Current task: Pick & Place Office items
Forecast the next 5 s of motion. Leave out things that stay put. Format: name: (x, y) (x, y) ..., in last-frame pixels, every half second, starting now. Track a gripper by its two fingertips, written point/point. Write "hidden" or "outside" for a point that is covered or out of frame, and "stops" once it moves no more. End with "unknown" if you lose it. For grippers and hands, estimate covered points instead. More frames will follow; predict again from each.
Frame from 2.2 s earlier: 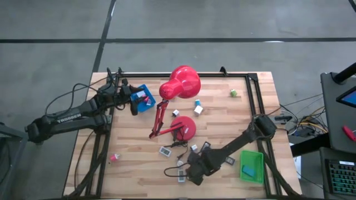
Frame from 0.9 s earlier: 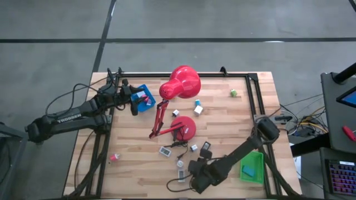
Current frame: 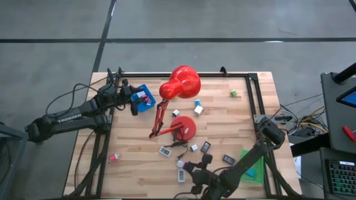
dark purple and grey stamp: (187, 166) (186, 171) (185, 175) (202, 165) hidden hidden hidden hidden hidden hidden hidden
robot's right gripper: (187, 168)/(188, 163) (185, 173)/(186, 168) (186, 177)/(187, 172) (203, 168)/(205, 163) (228, 165)/(229, 160) (241, 169)/(244, 165) (247, 173)/(250, 169) (246, 174)/(250, 171) (249, 174)/(252, 171) (249, 173)/(252, 170) (247, 174)/(254, 168)

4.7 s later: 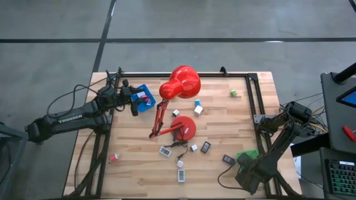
robot's left gripper: (146, 90)/(148, 97) (146, 90)/(148, 97) (146, 90)/(148, 97) (146, 90)/(148, 97) (150, 106)/(149, 114) (155, 119)/(153, 127) (152, 135)/(149, 142) (155, 148)/(152, 156) (162, 157)/(159, 165) (165, 155)/(163, 163) (160, 150)/(160, 158)
robot's right gripper: (249, 173)/(253, 170) (248, 171)/(255, 166) (246, 164)/(254, 157) (231, 157)/(237, 149) (220, 154)/(225, 144) (214, 153)/(218, 144) (214, 153)/(218, 144) (211, 156)/(214, 147) (203, 165)/(205, 155) (192, 166)/(194, 156) (181, 168)/(183, 159)

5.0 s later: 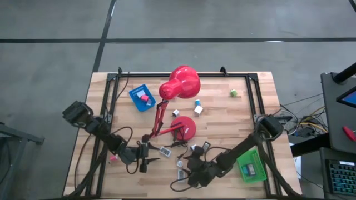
pink bottle with white cap: (180, 164) (180, 164) (180, 164) (180, 164) (180, 163) (179, 162) (179, 162) (155, 163) (124, 164) (112, 164) hidden
robot's left gripper: (160, 150)/(160, 158) (159, 147)/(159, 156) (158, 147)/(158, 156) (158, 147)/(158, 156) (158, 147)/(158, 156) (158, 147)/(158, 156) (158, 147)/(158, 156) (158, 147)/(158, 156) (158, 147)/(158, 156) (153, 148)/(153, 156) (132, 149)/(133, 160)

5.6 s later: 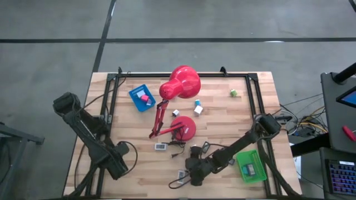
pink bottle with white cap: hidden hidden hidden hidden hidden hidden (134, 144) (136, 140) (138, 135) (144, 124) (148, 111)
robot's left gripper: (115, 152)/(120, 161) (112, 152)/(118, 160) (112, 152)/(117, 159) (115, 153)/(119, 158) (116, 152)/(118, 156) (128, 149)/(130, 153) (136, 138)/(137, 143) (140, 140)/(141, 146) (139, 136)/(139, 142) (146, 130)/(146, 135) (151, 107)/(153, 112)
robot's right gripper: (187, 172)/(187, 163) (188, 172)/(188, 163) (188, 172)/(188, 163) (188, 172)/(187, 164) (188, 172)/(187, 164) (187, 172)/(187, 164) (185, 171)/(185, 162) (181, 173)/(180, 164) stops

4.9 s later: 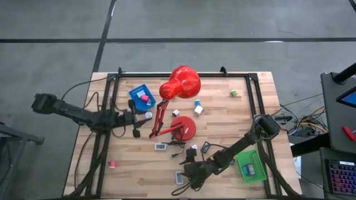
pink bottle with white cap: (149, 115) (145, 96) (143, 92) hidden hidden hidden hidden hidden (142, 93) stops
robot's left gripper: (152, 113)/(152, 118) (146, 94)/(148, 97) (143, 90)/(146, 93) (143, 89)/(146, 91) (140, 91)/(143, 94) (140, 92)/(143, 95) (139, 91)/(144, 96) (137, 87)/(143, 93) (131, 90)/(138, 96) (125, 105)/(131, 112) (120, 129)/(124, 136)

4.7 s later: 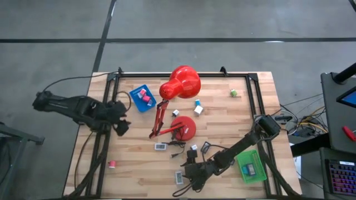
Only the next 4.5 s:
pink bottle with white cap: (112, 164) (112, 164) hidden hidden hidden hidden hidden hidden hidden (132, 157)
robot's left gripper: (126, 116)/(131, 123) (117, 136)/(122, 143) (112, 153)/(118, 160) (111, 160)/(118, 167) (108, 162)/(116, 168) (111, 162)/(118, 168) (115, 161)/(120, 165) (117, 161)/(120, 164) (124, 157)/(127, 161) (136, 153)/(137, 158)
robot's right gripper: (182, 176)/(181, 167) (184, 176)/(183, 167) (186, 177)/(185, 168) (188, 179)/(186, 170) (189, 179)/(188, 170) (189, 179)/(187, 170) (189, 179)/(187, 170) (189, 179)/(187, 170) stops

